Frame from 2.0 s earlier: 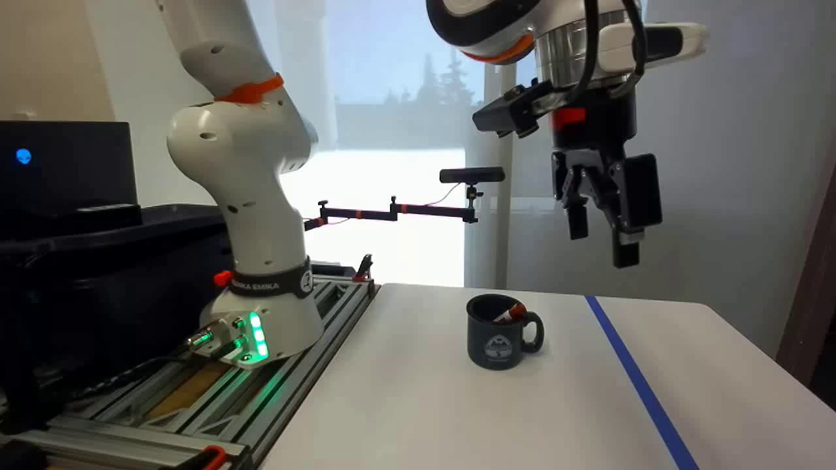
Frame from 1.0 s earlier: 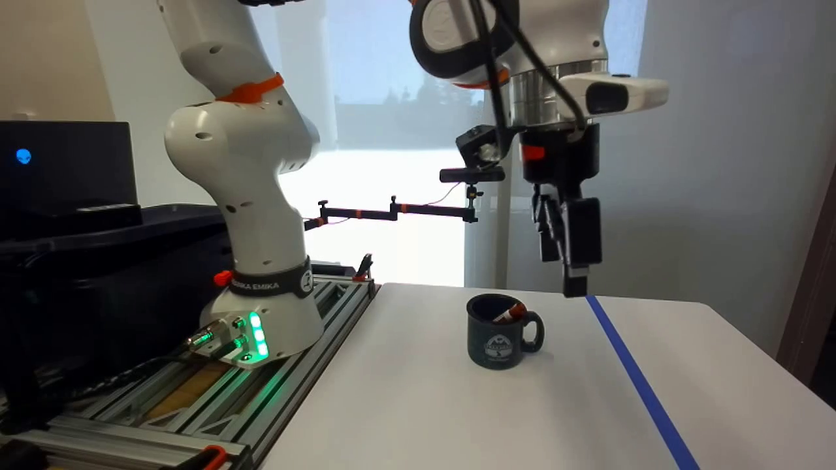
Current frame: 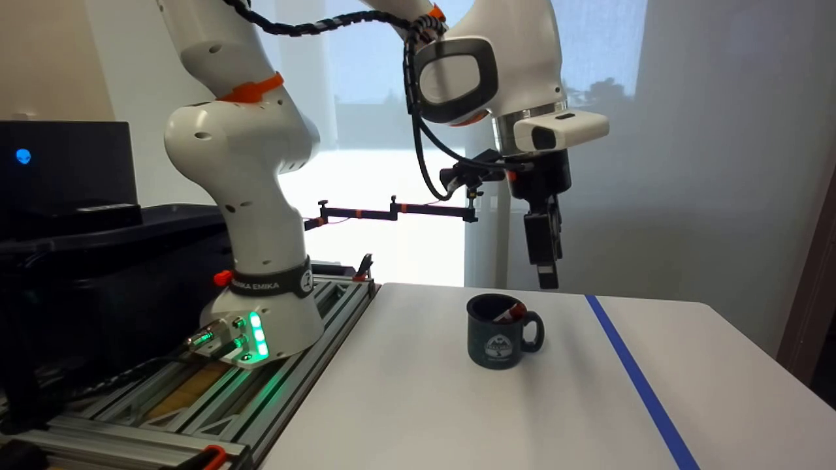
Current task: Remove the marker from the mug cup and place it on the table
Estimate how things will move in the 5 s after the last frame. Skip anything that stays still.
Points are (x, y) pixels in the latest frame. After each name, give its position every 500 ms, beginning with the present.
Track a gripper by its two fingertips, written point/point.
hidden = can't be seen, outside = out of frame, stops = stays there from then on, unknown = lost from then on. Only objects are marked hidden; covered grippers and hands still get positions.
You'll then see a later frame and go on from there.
gripper: (551, 288)/(554, 260) (534, 303)/(538, 279) (532, 304)/(539, 280) (543, 308)/(546, 285) (533, 308)/(540, 287) (514, 310)/(524, 290) (504, 311)/(515, 288) (507, 314)/(518, 291) (510, 313)/(518, 294) (513, 314)/(520, 300) (515, 314)/(521, 302)

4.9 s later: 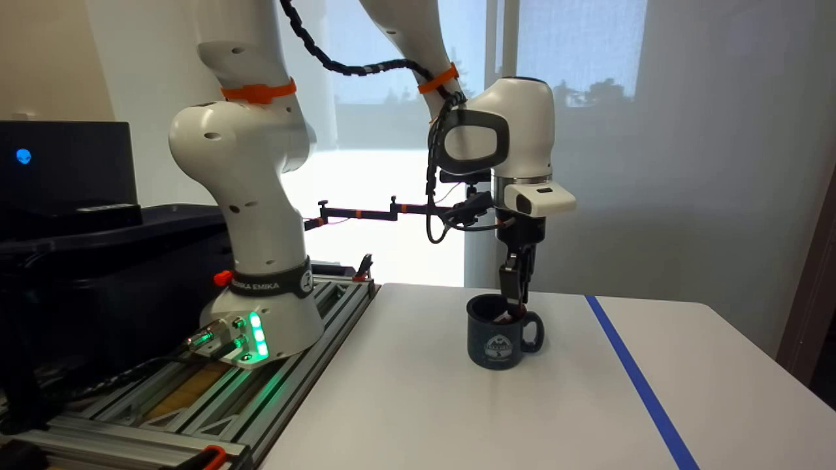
red dry-erase marker: (500, 320) (499, 318) (499, 313) (498, 296) (536, 274) (538, 336) (534, 394) (544, 408) (548, 409) (556, 405) (566, 394)
gripper: (515, 314)/(521, 302) (518, 312)/(521, 305) (518, 306)/(521, 300) (516, 282)/(519, 278) (557, 260)/(561, 255) (565, 321)/(572, 316) (556, 399)/(563, 393) (578, 427)/(583, 420) (582, 429)/(585, 421) (578, 426)/(586, 400) (564, 389)/(570, 351)

